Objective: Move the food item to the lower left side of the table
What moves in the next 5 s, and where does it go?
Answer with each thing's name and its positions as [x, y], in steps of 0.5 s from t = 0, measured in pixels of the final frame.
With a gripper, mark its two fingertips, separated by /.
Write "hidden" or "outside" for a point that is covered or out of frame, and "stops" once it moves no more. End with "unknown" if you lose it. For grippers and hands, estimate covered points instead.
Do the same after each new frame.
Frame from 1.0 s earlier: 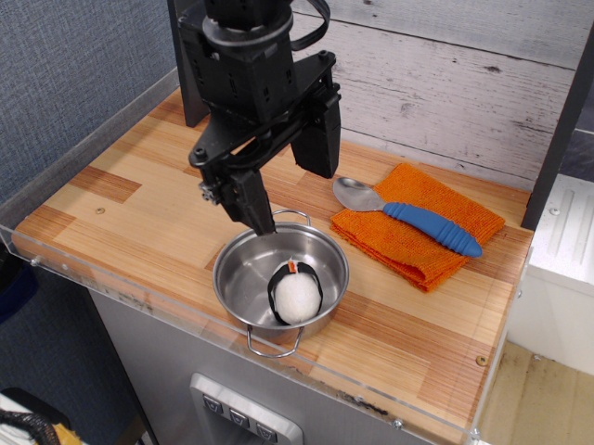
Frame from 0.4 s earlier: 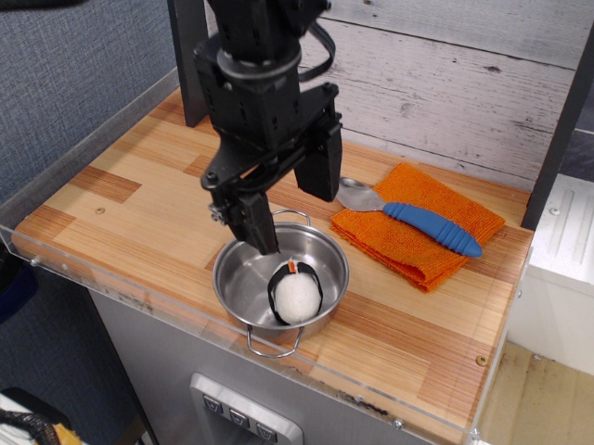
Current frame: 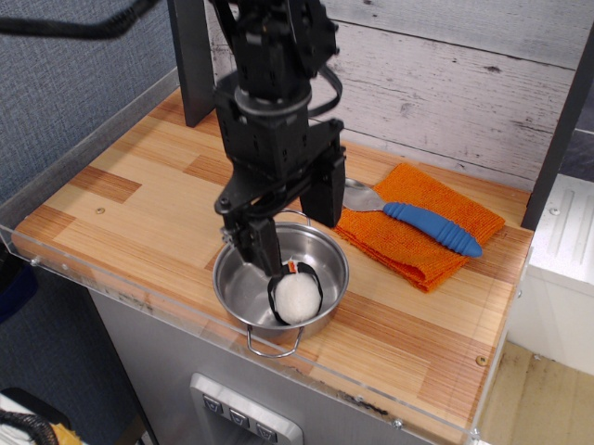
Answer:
white plush sushi: [295, 293] [295, 293] [294, 295] [290, 299] [295, 301] [259, 238] [168, 181] [89, 165] [51, 178] [41, 192] [51, 205]
black robot gripper: [271, 274]/[326, 224] [256, 294]/[310, 251] [252, 316]/[304, 273] [262, 315]/[295, 282] [267, 312]/[298, 281] [231, 250]/[258, 219] [141, 196]/[167, 163] [63, 181]/[88, 149] [27, 194]/[50, 162] [17, 209]/[40, 177] [26, 224]/[47, 191]

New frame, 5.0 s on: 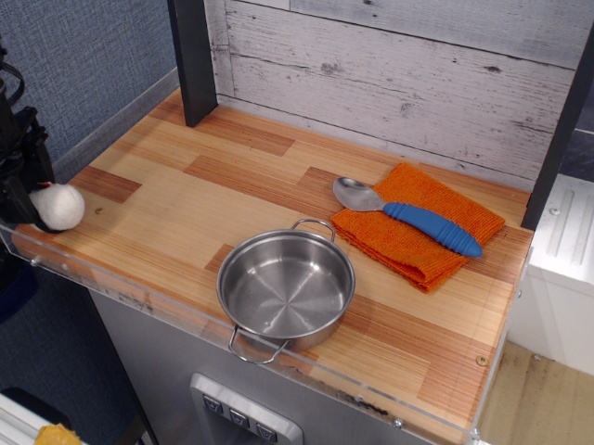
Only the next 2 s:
white plush sushi: [51, 205] [63, 215] [68, 216] stops
black robot gripper: [26, 224]/[47, 191] [24, 234]/[51, 193] [25, 203]/[56, 162] [30, 157]/[63, 110] [32, 129]/[68, 78]

